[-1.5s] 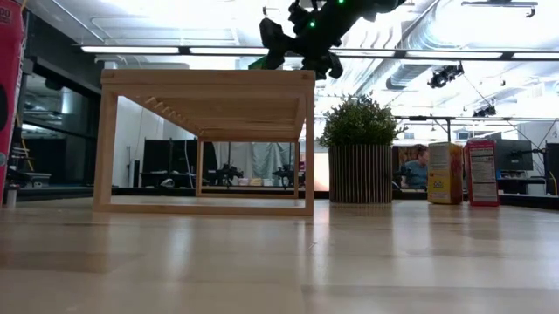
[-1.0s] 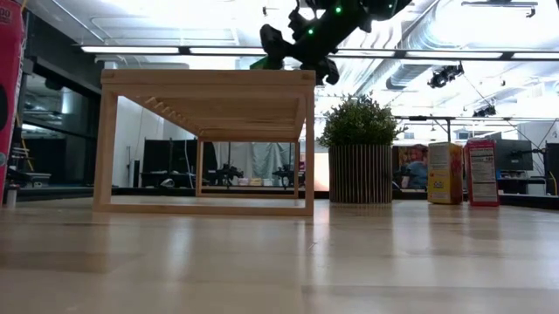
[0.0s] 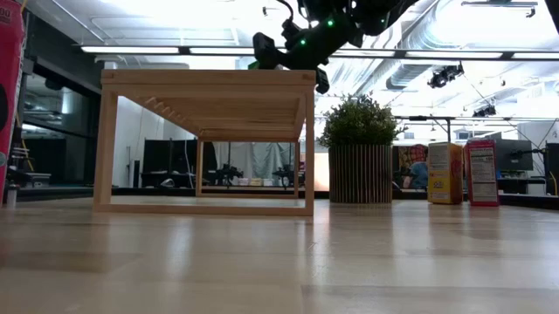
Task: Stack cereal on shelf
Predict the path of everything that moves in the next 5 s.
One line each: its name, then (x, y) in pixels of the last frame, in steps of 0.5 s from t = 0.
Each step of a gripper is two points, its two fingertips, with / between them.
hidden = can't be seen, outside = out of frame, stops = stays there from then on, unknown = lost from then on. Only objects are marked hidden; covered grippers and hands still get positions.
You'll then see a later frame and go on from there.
green cereal box: (264, 85) (264, 85) (265, 85) (258, 69) (251, 52) (244, 74) (252, 82) hidden hidden hidden hidden
robot's right gripper: (252, 83)/(276, 95) (254, 84)/(274, 93) (256, 85)/(272, 92) (250, 71)/(263, 79) (240, 44)/(255, 47) (232, 65)/(248, 68) (243, 76)/(258, 80) (235, 91)/(250, 95) (234, 93)/(249, 97) (230, 97)/(246, 102) (229, 98)/(245, 103)

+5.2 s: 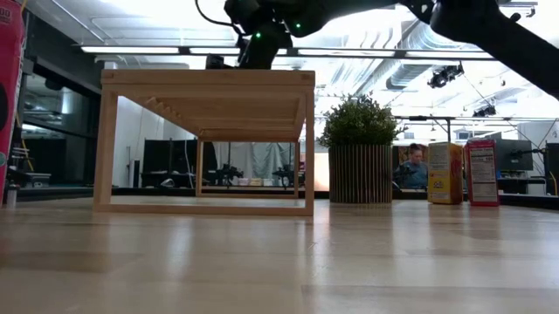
robot's right gripper: (226, 99)/(244, 105) (224, 100)/(244, 106) (227, 92)/(247, 98) (220, 87)/(241, 94) (238, 76)/(256, 80) (251, 88)/(253, 89) (238, 65)/(238, 65) (230, 74)/(230, 74) (232, 81)/(232, 81) stops

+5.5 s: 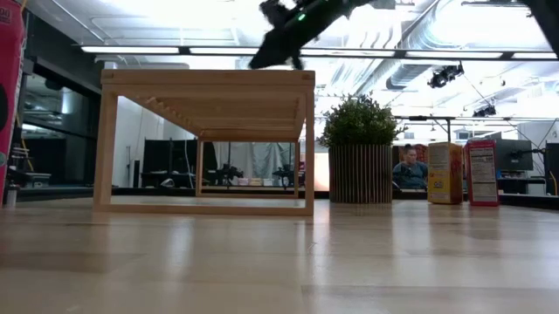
red cereal box: (481, 173) (481, 173) (481, 173) (481, 173) (481, 173) (481, 173) (481, 173) (480, 173) (479, 173) (482, 158) (453, 127)
robot's right gripper: (249, 66)/(249, 66) (352, 67)/(353, 67) (436, 87)/(459, 92) (467, 120)/(501, 121) (462, 135)/(495, 134) (459, 138)/(491, 137) (461, 148)/(494, 145) (460, 158)/(493, 154) (462, 160)/(489, 156) (471, 155)/(492, 152) (455, 84)/(473, 83)

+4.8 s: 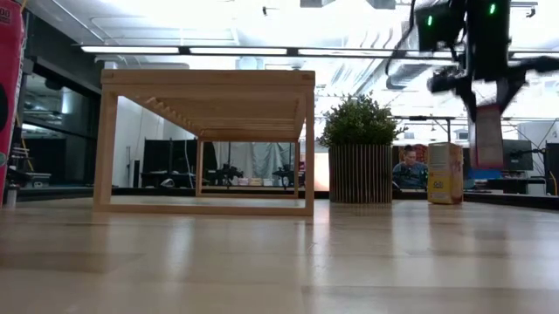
red cereal box: (486, 136) (403, 114) (321, 91) (238, 69) (241, 73) (244, 78) (245, 79) (243, 79) (238, 80) (232, 80) (229, 80)
robot's left gripper: outside outside outside outside outside outside outside outside outside (179, 24)/(179, 24) (185, 53)/(185, 53)
robot's right gripper: (474, 122)/(495, 119) outside/(390, 6) outside (243, 58)/(252, 63) (244, 66)/(254, 71) (236, 57)/(249, 66) (241, 30)/(252, 40) (276, 56)/(285, 65) (269, 88)/(270, 88) (254, 92)/(254, 92) (248, 86)/(248, 86)

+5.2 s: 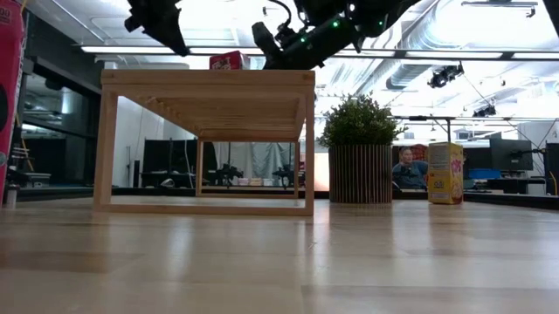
red cereal box: (229, 80) (229, 80) (229, 80) (227, 80) (228, 80) (227, 80) (220, 70) (211, 72) (208, 79) stops
robot's left gripper: (185, 54)/(185, 54) (174, 37)/(174, 37) (171, 42)/(171, 42) (171, 43)/(171, 43) (171, 44)/(171, 44) (171, 44)/(171, 44) (171, 41)/(171, 41) (170, 19)/(170, 19) (169, 14)/(169, 14) stops
robot's right gripper: (250, 90)/(250, 90) (259, 61)/(260, 63) (249, 47)/(263, 65) (239, 49)/(254, 65) (226, 73)/(242, 87) (217, 85)/(232, 95) (215, 69)/(228, 77) (201, 75)/(217, 80) (200, 87)/(216, 91) (197, 89)/(216, 95) (202, 83)/(225, 89)

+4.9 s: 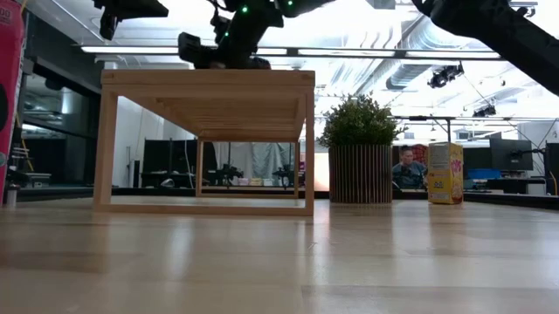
robot's left gripper: (169, 14)/(169, 14) (169, 14)/(169, 14) (169, 14)/(169, 14) (168, 16)/(168, 16) (176, 64)/(176, 64) (187, 93)/(187, 93) (196, 90)/(196, 90) (196, 91)/(196, 91) (195, 91)/(195, 91) (164, 11)/(164, 7) outside
robot's right gripper: (199, 85)/(223, 92) (201, 73)/(224, 81) (208, 40)/(228, 51) (244, 85)/(249, 88) (236, 81)/(236, 81) (227, 85)/(227, 86) (219, 78)/(219, 78) (216, 73)/(216, 73) (214, 71)/(214, 71) (291, 69)/(291, 69) (322, 58)/(322, 58)

